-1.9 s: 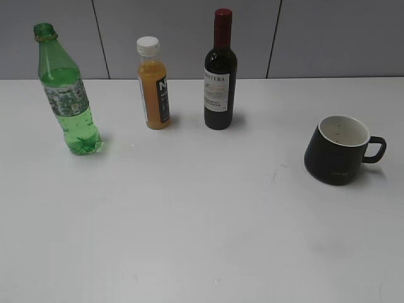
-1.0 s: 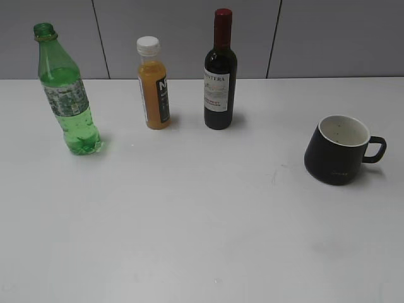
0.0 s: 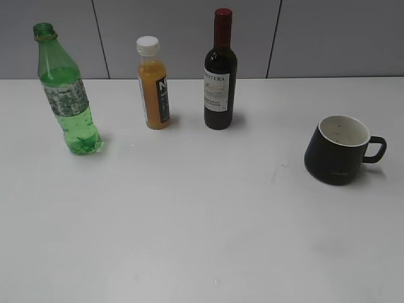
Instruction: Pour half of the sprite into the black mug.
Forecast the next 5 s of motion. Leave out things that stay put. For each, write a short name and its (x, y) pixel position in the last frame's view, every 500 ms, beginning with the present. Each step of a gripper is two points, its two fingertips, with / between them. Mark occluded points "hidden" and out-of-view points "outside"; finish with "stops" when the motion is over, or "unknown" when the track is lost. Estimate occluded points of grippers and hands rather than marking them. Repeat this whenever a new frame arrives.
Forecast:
robot's right gripper: outside outside outside outside outside outside (393, 174)/outside (386, 164)/outside (380, 159)/outside (381, 160)/outside (377, 143)/outside

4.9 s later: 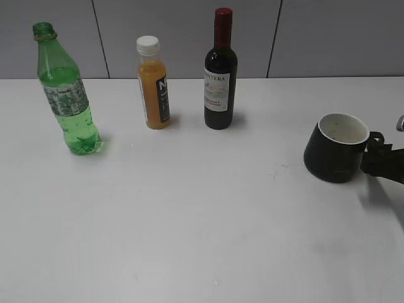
black mug: (338, 148) (336, 145) (335, 145) (331, 142) (329, 140) (327, 139) (329, 141) (331, 145) (319, 158) (276, 177) (230, 160)
robot's right gripper: (377, 145)/outside (376, 141)/outside (364, 137)/(398, 134) (359, 128)/(387, 123) (354, 127)/(366, 123) (346, 124)/(356, 120) (349, 123)/(351, 122) (360, 123)/(362, 123) (345, 132)/(346, 132) (297, 144)/(299, 143) (248, 124)/(249, 123)

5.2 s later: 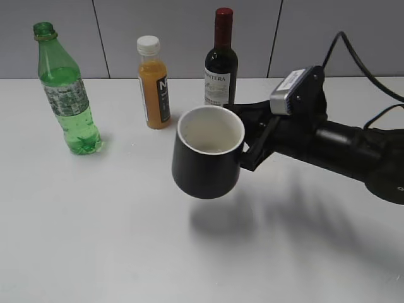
black mug: (208, 151) (178, 168) (167, 178) (162, 182) stops
robot's right gripper: (223, 112)/(224, 111) (183, 128)/(184, 127) (167, 146)/(167, 145) (174, 148)/(175, 147) (170, 147)/(177, 140) (191, 152)/(198, 145) (244, 110)/(267, 97) (294, 109)/(325, 103) (359, 89)/(397, 83) (378, 122)/outside outside

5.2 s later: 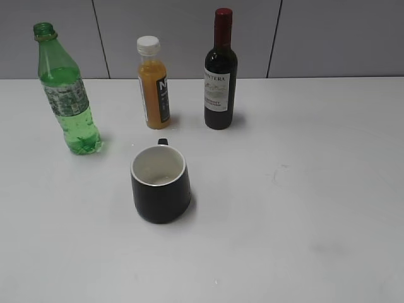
robot's left gripper: outside outside outside outside outside outside outside outside outside outside/(33, 84) (22, 87)/(62, 96)

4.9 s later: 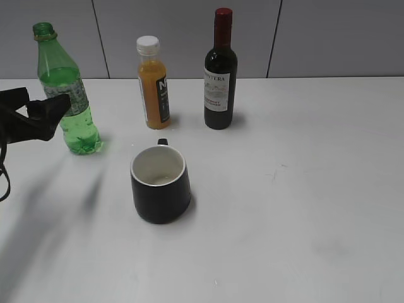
green Sprite bottle: (67, 93) (67, 93) (66, 92) (64, 90) (44, 84) (21, 77) (9, 75) (9, 77) (21, 78) (34, 82) (46, 89)
robot's left gripper: (21, 90)/(61, 98) (37, 86)/(75, 93) (57, 88)/(91, 96) (65, 93)/(87, 98) (46, 82)/(70, 86) (7, 73)/(36, 77) (2, 75)/(32, 82) (2, 78)/(32, 86) (4, 82)/(35, 93) (24, 85)/(54, 105) (15, 85)/(39, 111)

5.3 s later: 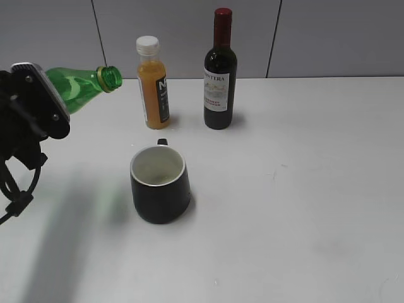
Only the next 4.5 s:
green Sprite bottle: (53, 93) (55, 99) (55, 99) (54, 97) (54, 96) (54, 96) (56, 92) (59, 74) (62, 56) (66, 66)
robot's left gripper: (17, 80)/(36, 109) (16, 80)/(31, 110) (18, 78)/(30, 108) (13, 68)/(24, 98) (13, 68)/(23, 98) (13, 68)/(24, 99) (20, 79)/(40, 106) (34, 75)/(67, 85) (47, 56)/(76, 58) (62, 76)/(88, 79)

